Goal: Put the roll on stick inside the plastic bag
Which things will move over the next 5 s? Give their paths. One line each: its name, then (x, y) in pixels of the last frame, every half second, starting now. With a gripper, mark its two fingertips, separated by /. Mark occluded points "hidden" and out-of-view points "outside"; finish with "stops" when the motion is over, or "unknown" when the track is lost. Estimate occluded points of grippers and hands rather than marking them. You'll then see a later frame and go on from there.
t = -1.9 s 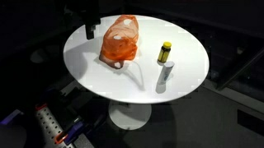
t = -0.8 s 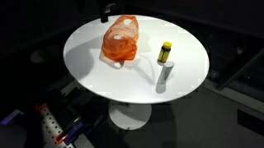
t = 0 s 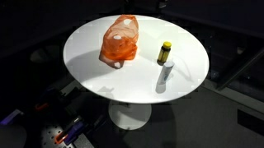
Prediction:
white roll-on stick: (166, 73) (166, 73) (166, 73) (166, 73) (166, 73) (166, 73) (166, 73) (166, 73) (163, 68) (158, 55) (151, 41)
black robot gripper: (129, 12)/(158, 17) (141, 17)/(168, 23) (148, 24)/(173, 31) (158, 38)/(181, 47) (159, 46)/(181, 55) (160, 53)/(180, 63) (159, 58)/(179, 68) (160, 63)/(174, 70) (160, 61)/(168, 65) (153, 47)/(161, 49) (145, 33)/(153, 34)

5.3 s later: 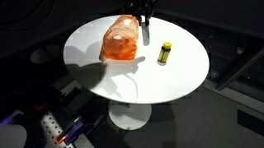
white roll-on stick: (146, 33) (146, 31) (138, 28) (129, 24) (117, 23) (110, 26) (111, 35) (112, 38) stops
black robot gripper: (140, 25)/(147, 26) (140, 23)/(148, 23) (132, 20)/(139, 20) (123, 17)/(131, 16) (111, 16)/(118, 16) (105, 19)/(112, 20) (105, 27)/(112, 28) (107, 30)/(113, 31) (106, 30)/(118, 31) outside outside

